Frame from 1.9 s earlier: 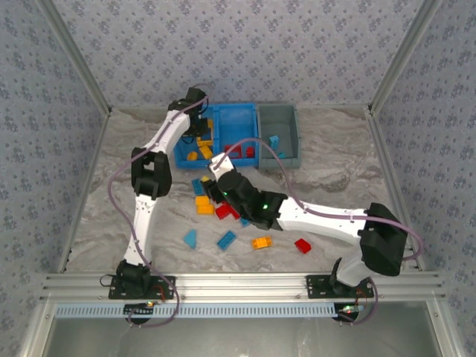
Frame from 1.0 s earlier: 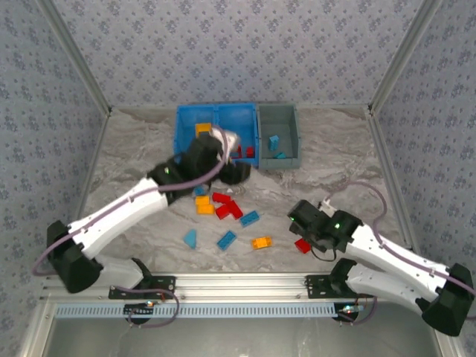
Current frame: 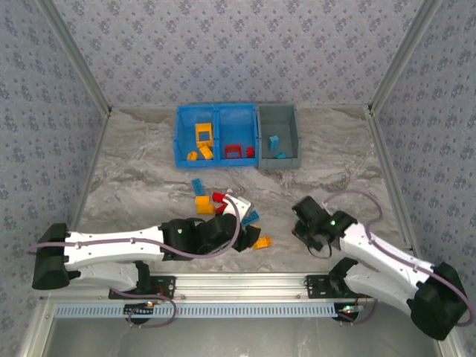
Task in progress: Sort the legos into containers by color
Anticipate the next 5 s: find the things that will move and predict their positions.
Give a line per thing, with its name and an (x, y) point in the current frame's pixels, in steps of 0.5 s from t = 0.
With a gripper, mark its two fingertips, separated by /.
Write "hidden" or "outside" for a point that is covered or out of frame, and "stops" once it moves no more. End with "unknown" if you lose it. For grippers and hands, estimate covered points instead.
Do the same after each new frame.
robot's left gripper: (241, 218)/(257, 227) (193, 177)/(211, 176) (197, 175)/(215, 174) (200, 176)/(218, 175) (190, 186)/(208, 184) (172, 215)/(190, 212) (184, 216)/(200, 212) (199, 211)/(213, 208) (216, 216)/(231, 215) (255, 233)/(266, 246) (258, 239)/(266, 254)
robot's right gripper: (298, 232)/(303, 237) (238, 151)/(244, 153) (238, 135)/(244, 136) (232, 134)/(243, 135) (236, 131)/(248, 132) (243, 205)/(256, 200) (249, 213)/(263, 207) (255, 212)/(271, 207) (260, 214)/(276, 210) (315, 208)/(334, 212) (317, 211)/(337, 215)

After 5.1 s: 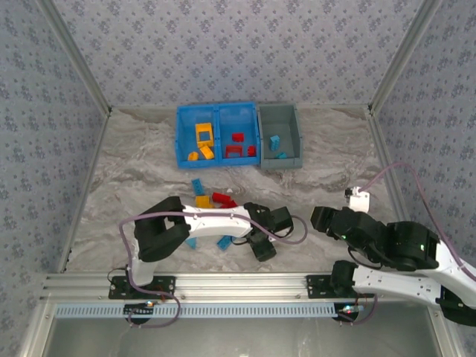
robot's left gripper: (258, 240)/(265, 254) (259, 236)/(263, 243) (214, 166)/(222, 168) (191, 140)/(198, 140) (189, 140)/(196, 140) (186, 141)/(197, 142) (179, 132)/(193, 132) (151, 187)/(172, 183) (147, 218)/(165, 213) (149, 218)/(167, 214) (152, 217)/(170, 213)
robot's right gripper: (316, 211)/(335, 215) (310, 210)/(329, 214) (241, 204)/(258, 196) (213, 185)/(229, 176) (206, 182)/(221, 173) (209, 179)/(225, 170) (220, 182)/(237, 176) (197, 187)/(212, 182) (192, 188)/(206, 183) stops

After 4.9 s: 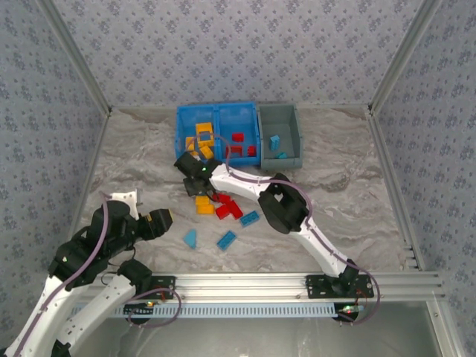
long red brick: (222, 198) (222, 198) (222, 198) hidden hidden (222, 198) (222, 198) (222, 198) (222, 198) (228, 183) (237, 159)
robot's left gripper: (152, 218)/(169, 213) (157, 213)/(174, 209) (197, 184)/(214, 183) (243, 188)/(261, 191) (247, 187)/(265, 191) (250, 185)/(269, 189) (201, 192)/(218, 186) (215, 198)/(226, 187) (217, 201)/(224, 192) (220, 199)/(223, 195) (235, 148)/(239, 146)
robot's right gripper: (193, 187)/(203, 184) (195, 185)/(203, 182) (242, 141)/(251, 140) (280, 149)/(288, 150) (278, 148)/(286, 149) (275, 145)/(287, 146) (271, 163)/(286, 161) (255, 212)/(272, 202) (258, 210)/(275, 202) (260, 209)/(277, 201) (268, 178)/(288, 174)

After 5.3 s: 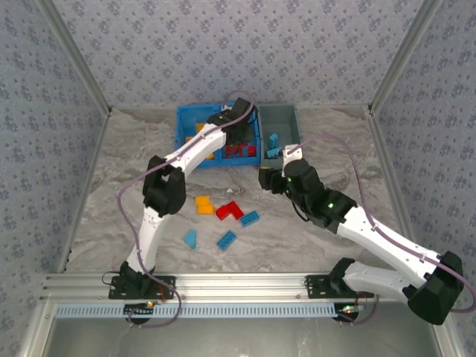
blue rectangular brick: (249, 219) (249, 219) (249, 219) (249, 219) (249, 219) hidden hidden (254, 209) hidden hidden hidden
red rectangular brick: (234, 210) (234, 210) (234, 210) (234, 210) (234, 210) (233, 208) (232, 204) (230, 199) (230, 199) hidden hidden
robot's left gripper: (240, 138)/(244, 136) (241, 138)/(246, 138) (236, 144)/(248, 143) (225, 136)/(242, 134) (200, 197)/(218, 198) (191, 204)/(209, 203) (200, 205)/(217, 205) (206, 211)/(222, 212) (225, 219)/(240, 222) (241, 197)/(258, 200) (241, 198)/(258, 200)
robot's right gripper: (263, 169)/(283, 166) (261, 168)/(280, 166) (260, 168)/(280, 166) (257, 201)/(276, 194) (251, 230)/(270, 214) (248, 230)/(267, 216) (244, 216)/(263, 203) (247, 210)/(260, 204) (266, 194)/(274, 192) (280, 143)/(288, 143) (281, 149)/(293, 147)

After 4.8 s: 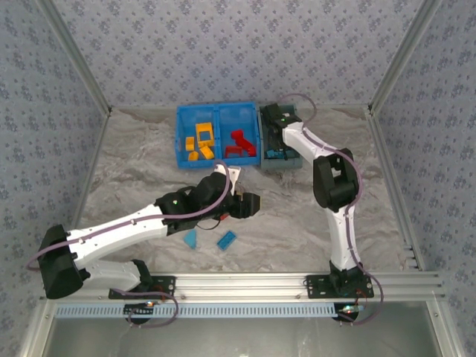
robot's left gripper: (241, 197)/(258, 200) (239, 197)/(256, 200) (194, 191)/(212, 185) (193, 208)/(206, 194) (198, 206)/(208, 193) (200, 196)/(209, 185) (202, 199)/(210, 193) (200, 185)/(207, 181) (189, 131)/(196, 129) (188, 128)/(195, 127) (185, 131)/(197, 129)
robot's right gripper: (282, 145)/(291, 144) (277, 145)/(291, 143) (266, 153)/(283, 151) (242, 213)/(257, 206) (241, 213)/(256, 206) (241, 212)/(257, 205) (236, 214)/(252, 206) (237, 207)/(253, 199) (216, 174)/(234, 165) (212, 168)/(230, 159) (212, 171)/(230, 163)

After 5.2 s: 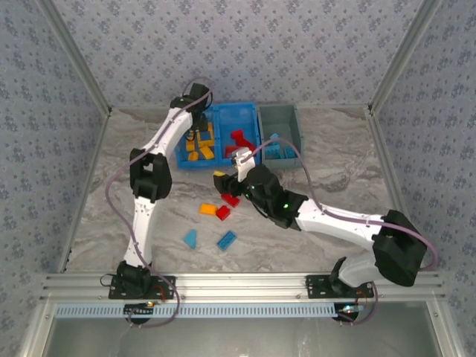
robot's left gripper: (186, 129)/(199, 127) (182, 139)/(199, 136) (145, 201)/(162, 195) (135, 209)/(152, 202) (135, 211)/(151, 205) (148, 210)/(164, 205) (183, 198)/(198, 195) (231, 186)/(246, 186) (241, 178)/(257, 179) stops
robot's right gripper: (217, 172)/(234, 164) (219, 208)/(235, 197) (194, 248)/(209, 229) (186, 248)/(201, 229) (187, 242)/(199, 228) (191, 235)/(200, 225) (223, 184)/(234, 178) (276, 153)/(288, 152) (276, 136)/(287, 135) (276, 131)/(288, 129) (273, 128)/(288, 126)

